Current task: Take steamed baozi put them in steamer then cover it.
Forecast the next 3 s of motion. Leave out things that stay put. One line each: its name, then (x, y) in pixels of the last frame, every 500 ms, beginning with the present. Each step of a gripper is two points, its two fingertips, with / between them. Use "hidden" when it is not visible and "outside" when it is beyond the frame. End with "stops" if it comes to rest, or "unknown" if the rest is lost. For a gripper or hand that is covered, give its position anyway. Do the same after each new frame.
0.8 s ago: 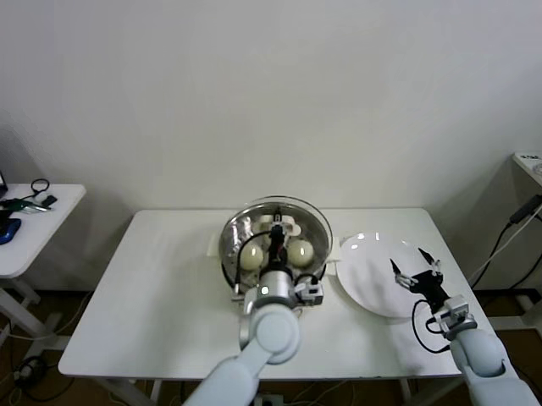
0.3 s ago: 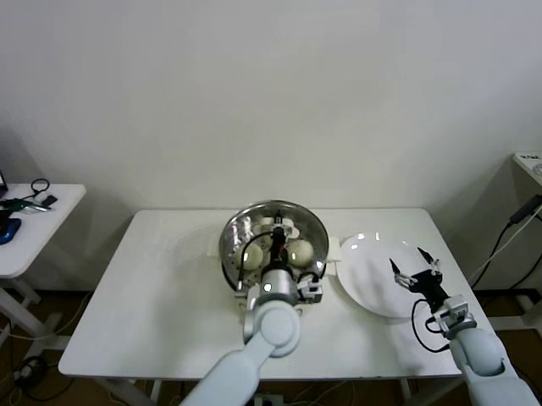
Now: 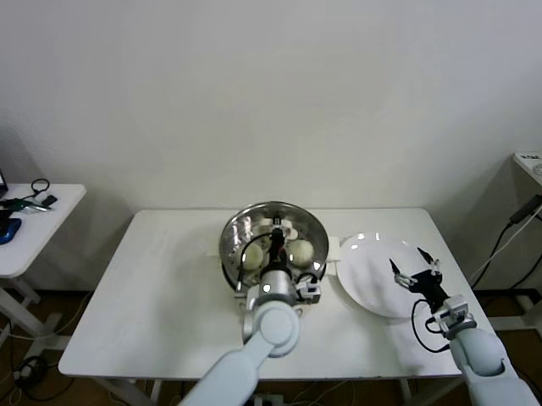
robot's left gripper: (277, 212)/(276, 214) (275, 214)/(275, 217) (277, 215)/(277, 217) (274, 215)/(274, 219) (269, 209)/(271, 229) (251, 213)/(258, 238) (173, 226)/(200, 247)

